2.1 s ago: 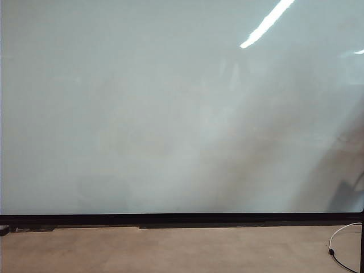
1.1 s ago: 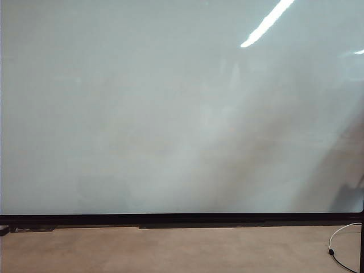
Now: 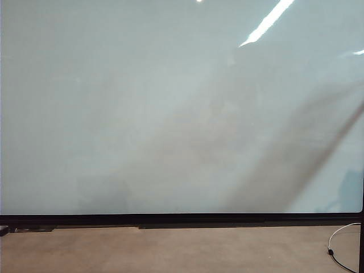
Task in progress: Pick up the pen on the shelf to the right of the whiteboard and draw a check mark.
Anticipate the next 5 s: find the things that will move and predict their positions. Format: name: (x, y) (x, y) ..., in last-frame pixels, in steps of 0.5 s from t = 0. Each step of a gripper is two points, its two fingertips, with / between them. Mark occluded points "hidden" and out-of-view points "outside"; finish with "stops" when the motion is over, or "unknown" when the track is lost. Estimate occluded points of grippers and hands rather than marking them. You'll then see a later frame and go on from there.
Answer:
black and white marker pen: hidden (341, 79) (264, 80) (231, 92) (218, 88) (215, 88) (214, 92) (215, 92) (216, 95) (217, 100) (221, 108)
robot's right gripper: outside (345, 71)/(349, 72) (274, 73)/(277, 74) (229, 89)/(232, 90) (221, 82)/(224, 83) (222, 81)/(225, 82) (219, 86)/(222, 87) (221, 87)/(223, 88) (222, 91)/(225, 92) (223, 96)/(226, 97) (225, 101)/(229, 102)

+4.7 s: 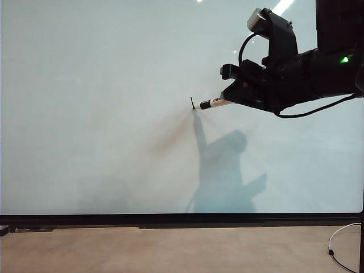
black and white marker pen: (218, 102) (222, 110) (225, 113) (227, 116) (227, 116) (228, 114) (232, 107) (235, 105) (240, 100) (247, 96) (254, 90)
robot's right gripper: (224, 97)/(227, 98) (227, 105)/(231, 105) (232, 110)/(235, 111) (232, 109)/(235, 110) (232, 110)/(235, 111) (233, 108)/(236, 108) (238, 99)/(242, 98) (241, 97)/(244, 97) (248, 91)/(251, 91) (255, 85)/(258, 84) (264, 76)/(268, 76)

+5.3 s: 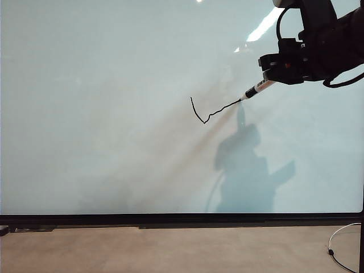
black and white marker pen: (260, 86) (267, 80) (277, 71) (285, 59) (339, 41) (358, 56) hidden hidden hidden hidden hidden
robot's right gripper: (269, 73)/(272, 73) (275, 66)/(279, 66) (284, 58)/(287, 57) (293, 43)/(297, 43) (348, 22)/(352, 21) outside outside outside outside outside outside

